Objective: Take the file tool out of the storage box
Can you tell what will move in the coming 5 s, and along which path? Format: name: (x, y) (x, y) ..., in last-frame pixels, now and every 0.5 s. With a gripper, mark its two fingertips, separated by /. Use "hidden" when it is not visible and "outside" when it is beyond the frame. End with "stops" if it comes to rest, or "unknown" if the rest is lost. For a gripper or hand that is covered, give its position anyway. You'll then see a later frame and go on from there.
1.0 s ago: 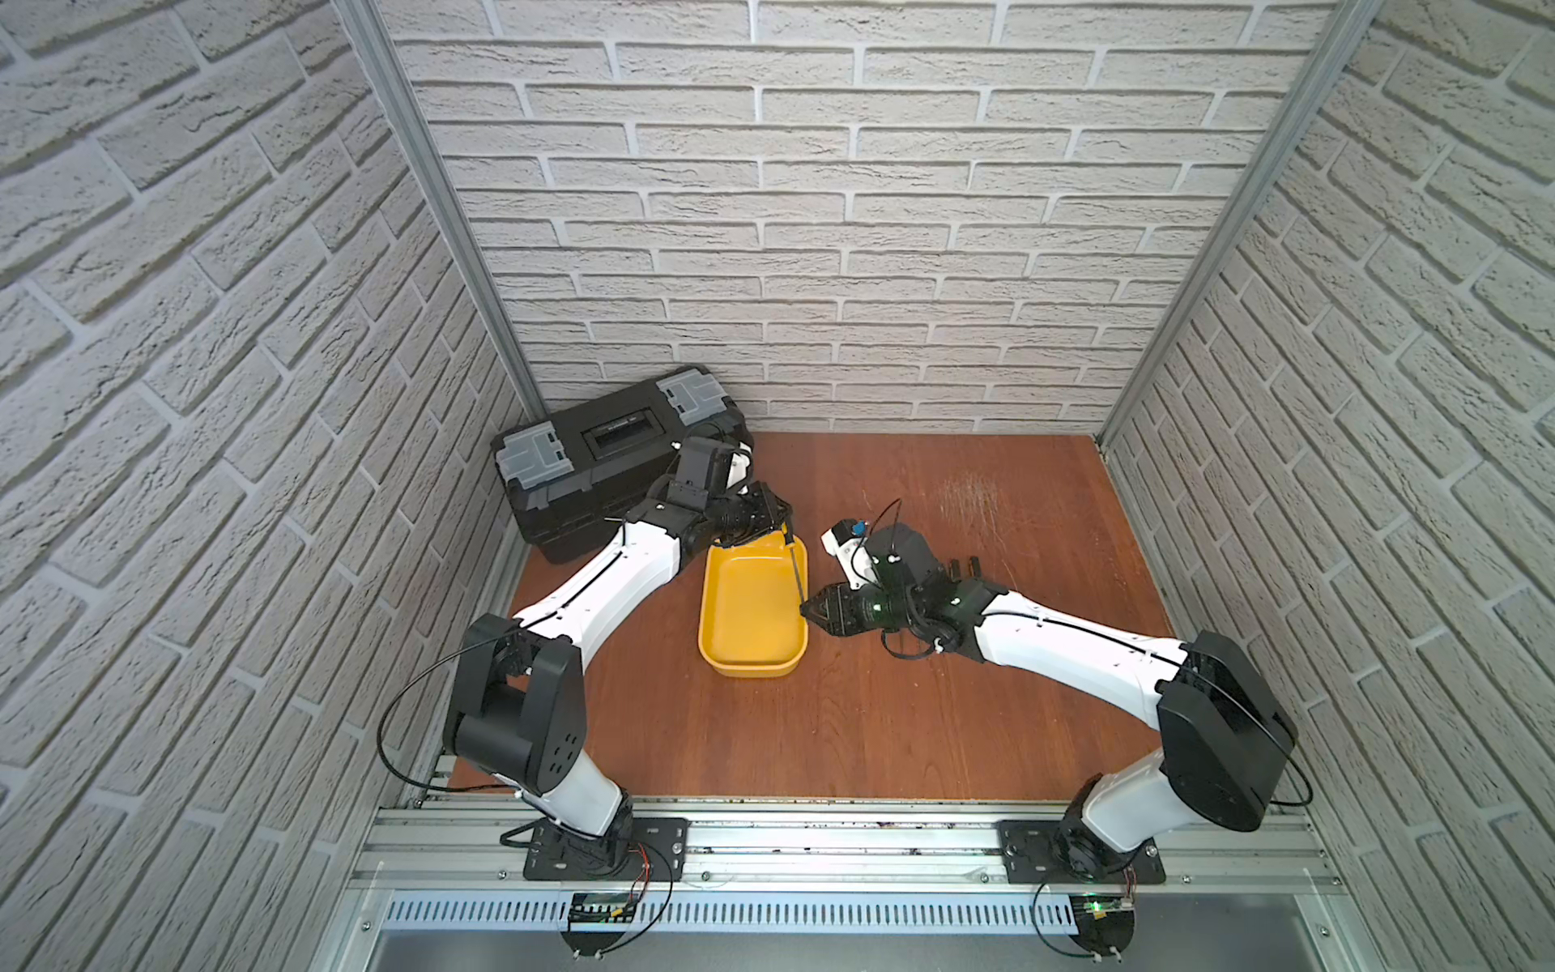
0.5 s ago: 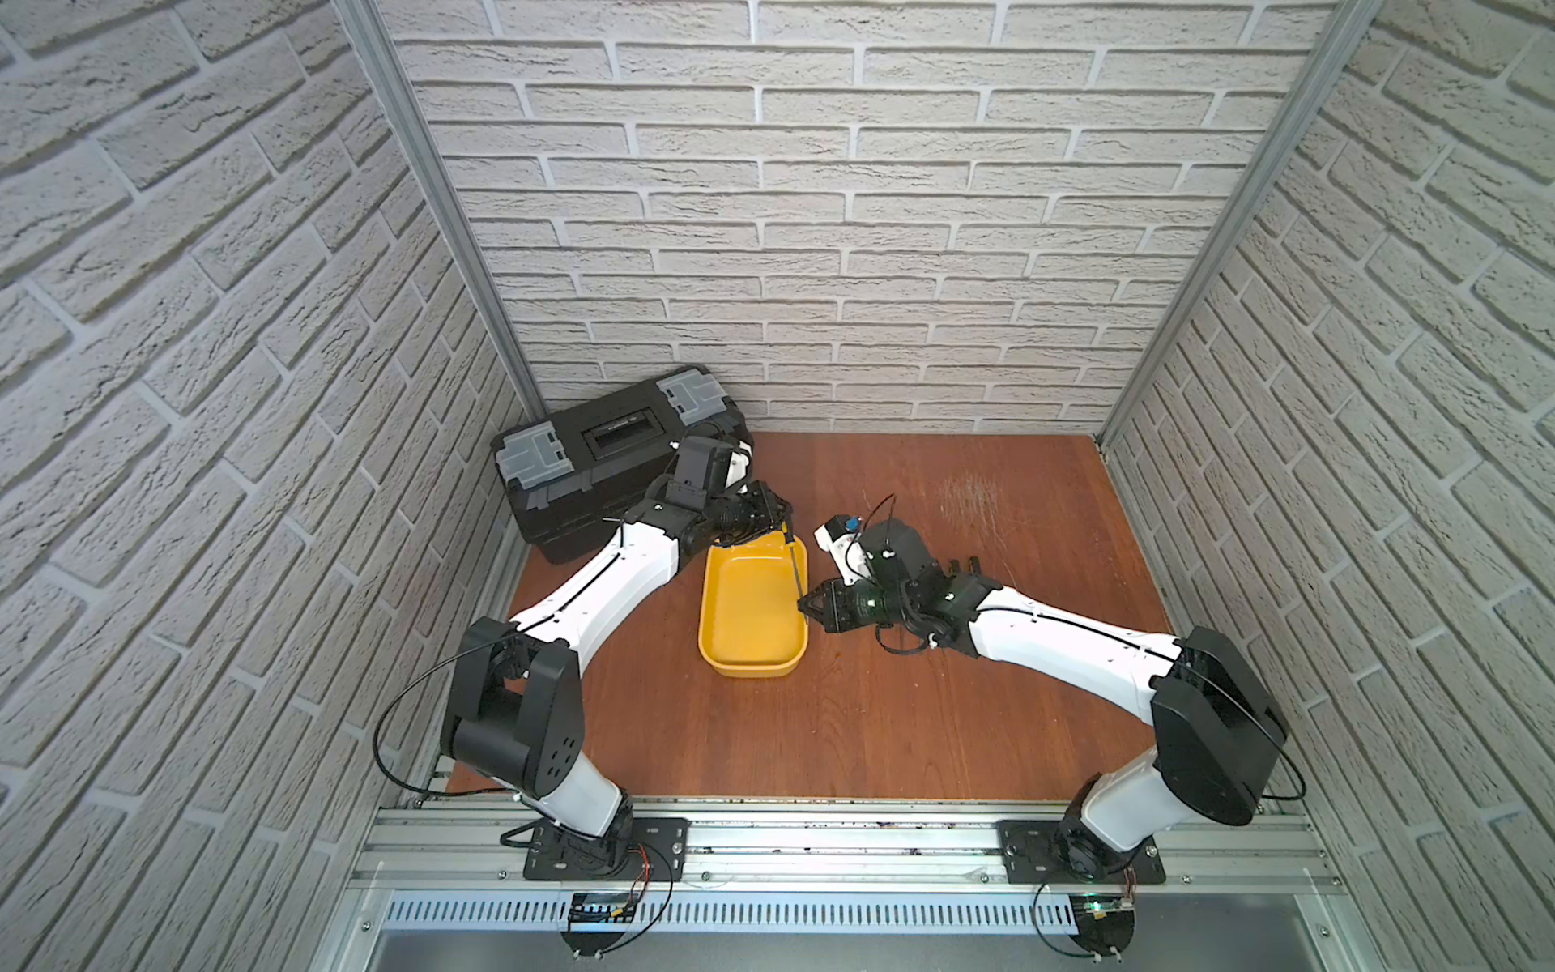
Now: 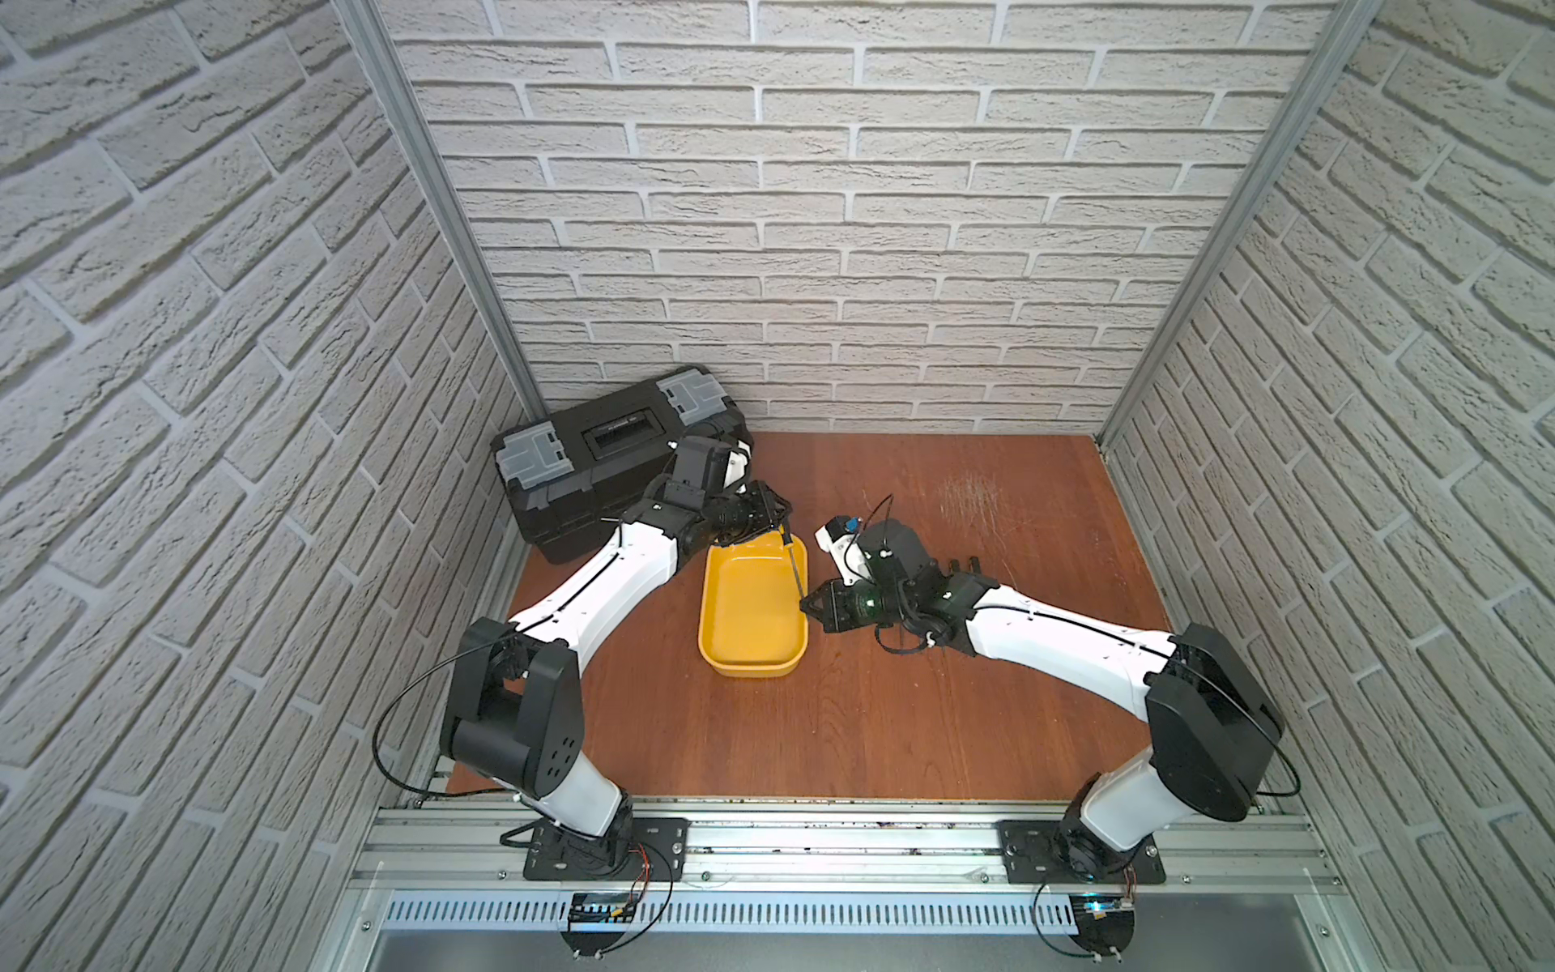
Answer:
thin file with black and yellow handle: (794, 561) (817, 561) (867, 561) (874, 577) (877, 590) stops
robot's left gripper: (781, 514)/(792, 509) (766, 519)/(799, 505) (750, 519)/(797, 507) (733, 531)/(785, 530) (723, 550)/(775, 550) (717, 551)/(771, 551) (716, 553)/(770, 552) (716, 555)/(770, 554) (716, 555)/(770, 555) (714, 556)/(769, 555) (684, 534)/(743, 533)
robot's right gripper: (801, 607)/(802, 606) (824, 606)/(826, 606) (868, 606)/(870, 606) (877, 620)/(880, 620) (878, 625)/(881, 625) (883, 628)/(885, 628) (885, 635)/(888, 635) (883, 636)/(886, 637) (881, 636)/(889, 636) (882, 629)/(898, 628) (910, 557)/(971, 553)

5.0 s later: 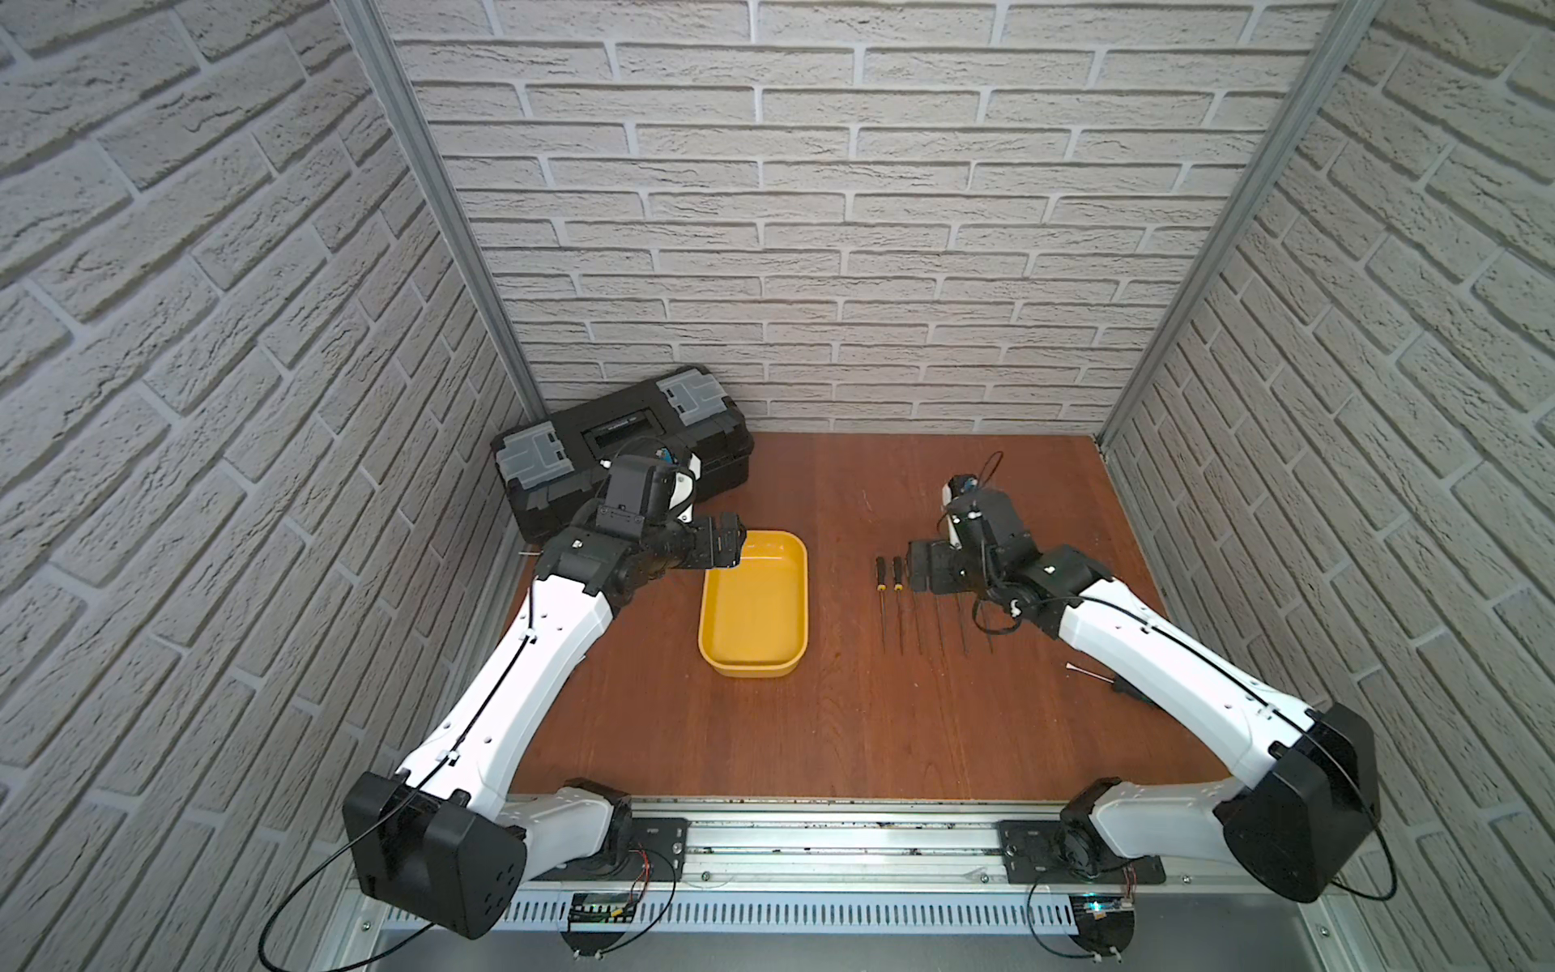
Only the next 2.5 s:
robot's left gripper: (684, 534)/(743, 533) (658, 528)/(719, 525) (620, 541)/(683, 538) (592, 567)/(654, 559) (564, 584)/(624, 573) (587, 580)/(644, 577)
robot's right gripper: (910, 557)/(971, 553) (981, 549)/(1042, 551) (996, 555)/(1054, 557) (984, 566)/(1040, 563) stops

